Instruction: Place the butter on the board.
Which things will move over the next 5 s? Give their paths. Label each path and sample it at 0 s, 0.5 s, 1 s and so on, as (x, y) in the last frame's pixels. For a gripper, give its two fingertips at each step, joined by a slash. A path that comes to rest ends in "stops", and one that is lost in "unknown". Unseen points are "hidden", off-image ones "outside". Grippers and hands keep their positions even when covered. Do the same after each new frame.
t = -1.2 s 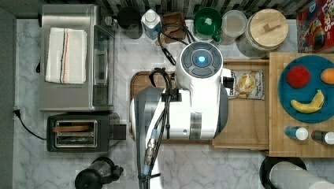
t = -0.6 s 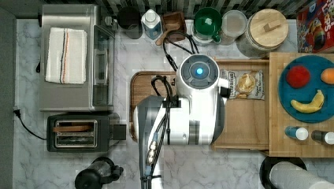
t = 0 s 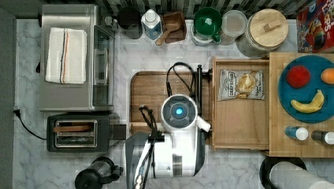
gripper: (178, 125)/(177, 121) (165, 136)/(164, 132) (162, 137)/(161, 133) (153, 131)/(153, 127) (154, 133)/(153, 127) (157, 140)/(154, 122) stops

